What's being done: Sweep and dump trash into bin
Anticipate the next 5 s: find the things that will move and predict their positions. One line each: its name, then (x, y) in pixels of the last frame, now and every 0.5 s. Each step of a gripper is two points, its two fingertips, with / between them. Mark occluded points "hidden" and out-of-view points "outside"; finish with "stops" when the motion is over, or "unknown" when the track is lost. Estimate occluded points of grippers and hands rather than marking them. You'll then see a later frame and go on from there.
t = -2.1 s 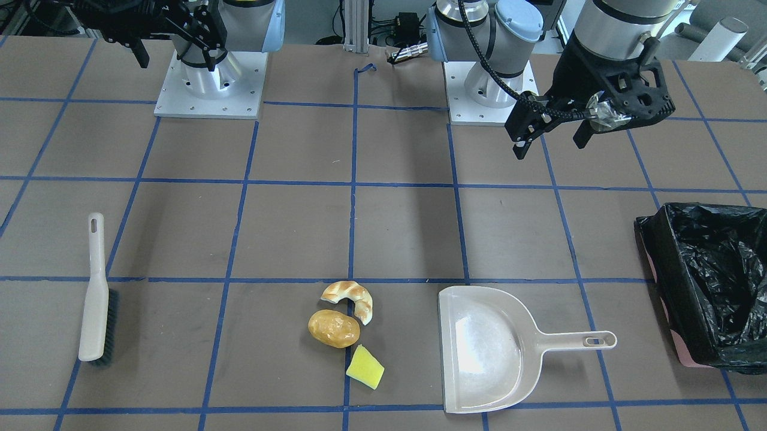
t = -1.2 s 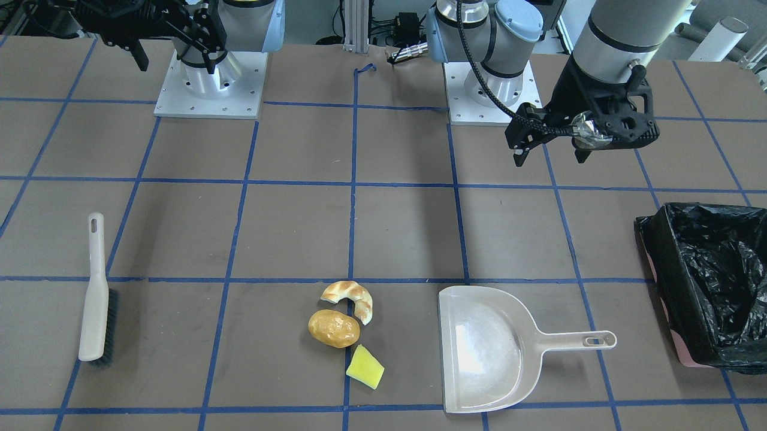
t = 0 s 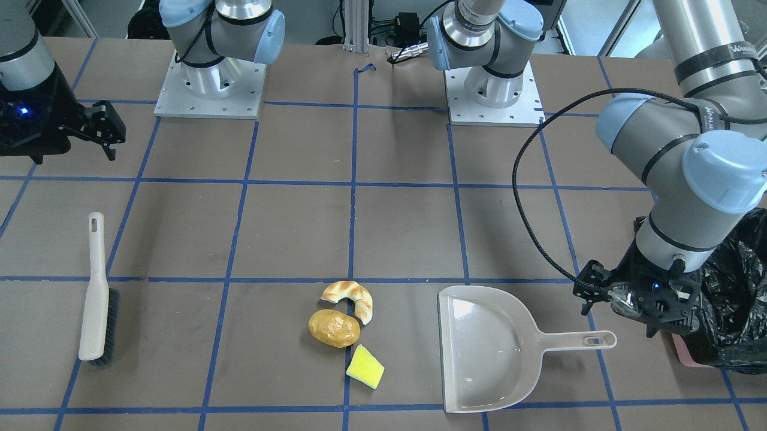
white hand brush: (96, 297) (96, 297) (96, 297) (96, 297) (96, 297) (96, 297) (97, 297) (101, 296) (105, 296) (148, 310) (192, 318)
white dustpan: (503, 347) (503, 347) (503, 347) (503, 347) (503, 347) (503, 347) (503, 348) (503, 349) (503, 351) (494, 347) (487, 345)
robot's left gripper: (642, 332)/(583, 312) (628, 346)/(577, 310) (627, 354)/(592, 308) (606, 359)/(590, 309) (592, 354)/(581, 305) (595, 365)/(584, 321) (588, 366)/(578, 325) (584, 358)/(579, 334) (583, 355)/(579, 337) (573, 353)/(570, 335) (566, 352)/(564, 334)
robot's right gripper: (113, 158)/(47, 161) (90, 194)/(29, 205) (103, 222)/(50, 236) (114, 234)/(66, 250) (126, 231)/(81, 247) (125, 232)/(87, 246) (121, 233)/(93, 243) (106, 237)/(92, 241) (107, 241)/(92, 245) (144, 256)/(130, 259) (213, 254)/(199, 255)

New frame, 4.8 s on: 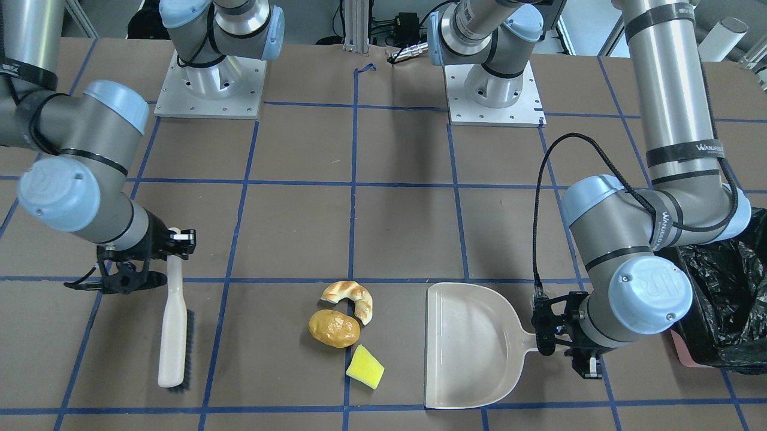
white hand brush: (175, 318) (221, 318) (268, 318) (314, 318) (351, 322) (388, 325) (429, 318) (417, 303) (379, 285) (341, 267) (331, 257)
white dustpan: (488, 345) (486, 346) (485, 347) (483, 348) (483, 348) (483, 348) (483, 348) (480, 348) (476, 348) (471, 347) (468, 347)
brown potato: (334, 328) (340, 328) (345, 328) (351, 328) (386, 332) (421, 336) (458, 338) (467, 340) (462, 342) (457, 343) (453, 344)
yellow sponge piece: (364, 368) (365, 369) (366, 370) (367, 371) (391, 373) (415, 374) (452, 380) (463, 383) (460, 386) (457, 388) (454, 388)
robot's left gripper: (568, 353)/(565, 335) (566, 352)/(564, 334) (565, 353)/(562, 335) (563, 353)/(559, 335) (563, 353)/(559, 335) (563, 353)/(559, 335) (562, 353)/(558, 335) (562, 353)/(558, 335) (560, 351)/(557, 334) (553, 350)/(550, 332) (546, 350)/(543, 332)
robot's right gripper: (185, 255)/(171, 257) (254, 254)/(241, 254) (300, 251)/(287, 251) (329, 253)/(316, 253) (359, 264)/(346, 263) (401, 265)/(388, 264) (442, 255)/(429, 254) (455, 247)/(442, 246) (434, 226)/(420, 225) (379, 202)/(366, 198) (361, 191)/(350, 184)

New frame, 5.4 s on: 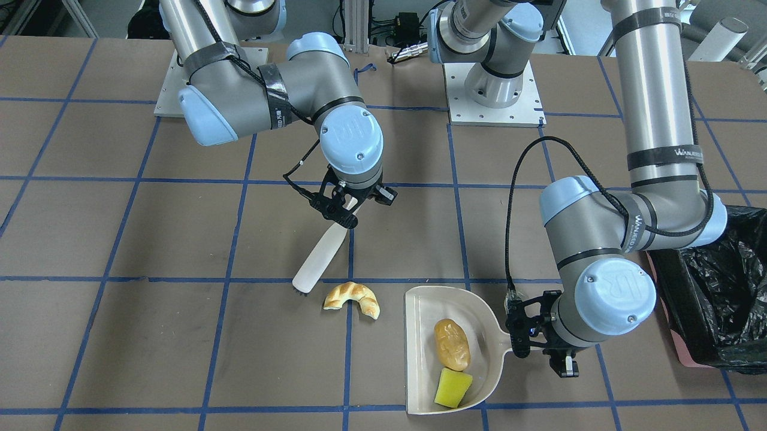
white hand brush: (326, 250) (351, 273) (376, 294) (403, 305) (424, 313) (386, 308) (325, 305) (229, 305) (133, 304) (102, 309) (92, 316)
white dustpan: (466, 347) (466, 347) (466, 347) (465, 347) (464, 347) (463, 347) (475, 344) (532, 332) (588, 319) (652, 287) (719, 249)
curved croissant: (354, 297) (375, 305) (396, 313) (426, 326) (450, 336) (448, 336) (460, 334) (512, 321) (563, 308) hidden hidden
brown potato: (451, 344) (451, 344) (451, 344) (463, 349) (472, 353) (473, 353) (486, 350) (544, 336) (601, 322) hidden hidden
yellow sponge piece: (452, 388) (452, 388) (452, 388) (451, 388) (451, 388) (451, 388) (465, 385) (525, 374) (584, 363) hidden hidden
robot's left gripper: (546, 350)/(543, 333) (546, 350)/(543, 333) (546, 350)/(542, 332) (543, 350)/(540, 332) (543, 350)/(540, 332) (542, 350)/(539, 332) (548, 350)/(545, 332) (583, 350)/(577, 332) (665, 327)/(657, 307) outside outside
robot's right gripper: (371, 192)/(360, 186) (380, 213)/(368, 208) (406, 234)/(393, 231) (429, 246)/(417, 244) (446, 246)/(433, 245) (422, 239)/(409, 236) (356, 233)/(343, 230) (239, 224)/(224, 222) (150, 231)/(135, 231) (128, 254)/(113, 254) (114, 259)/(100, 259)

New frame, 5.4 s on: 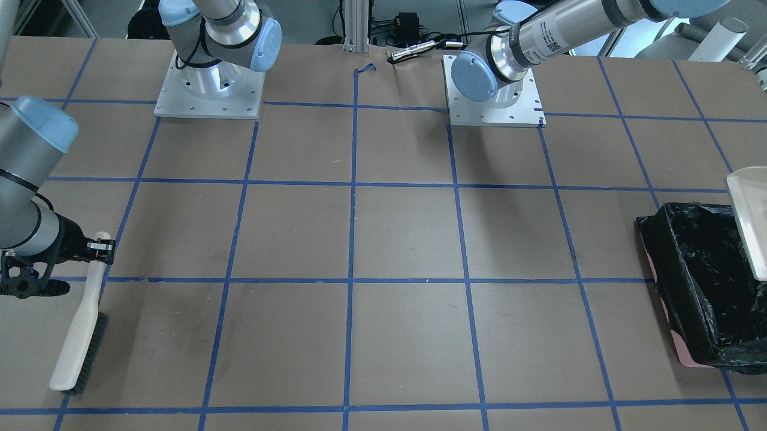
white dustpan: (766, 220) (766, 241) (766, 255) (766, 256) (766, 257) (766, 261) (748, 273) (673, 311) (598, 349) (546, 365) (520, 358)
yellow sponge piece: hidden hidden (759, 303) (741, 312) (725, 319) (725, 320) (725, 321) hidden hidden hidden hidden
robot's left gripper: outside outside outside outside outside outside outside outside (696, 364)/(688, 344) (620, 370)/(614, 351) (595, 356)/(589, 338)
robot's right gripper: (114, 260)/(100, 260) (119, 260)/(105, 260) (121, 262)/(100, 261) (118, 249)/(69, 246) (119, 187)/(65, 182) (173, 162)/(113, 161) (204, 149)/(145, 153) stops

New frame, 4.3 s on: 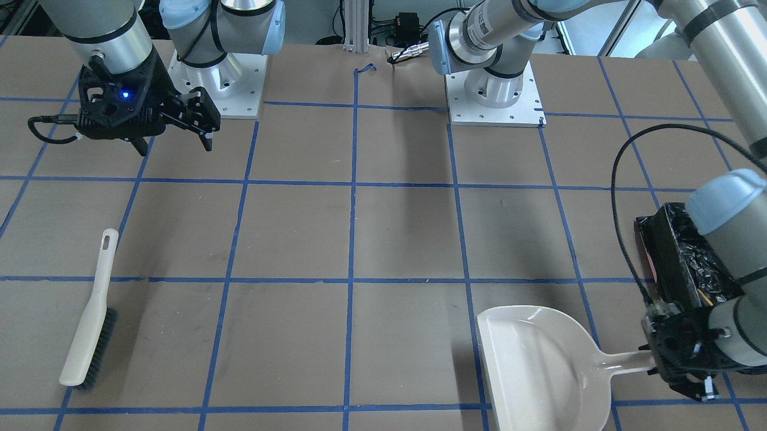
white dustpan: (558, 369) (532, 361) (507, 354) (495, 347) stops
robot's left gripper: (650, 370)/(642, 350) (603, 363)/(597, 345) (588, 352)/(583, 334) (575, 347)/(570, 329) (574, 349)/(569, 328) (585, 363)/(570, 316) (596, 334)/(566, 288) (577, 277)/(530, 238) (580, 195)/(522, 170) (575, 145)/(516, 135) (568, 132)/(511, 126)
robot's right gripper: (210, 149)/(151, 153) (209, 149)/(151, 154) (209, 149)/(150, 154) (207, 149)/(148, 154) (207, 149)/(148, 153) (207, 149)/(148, 153) (207, 148)/(148, 152) (207, 148)/(148, 152) (206, 146)/(147, 151) (204, 134)/(143, 138) (204, 134)/(143, 137)

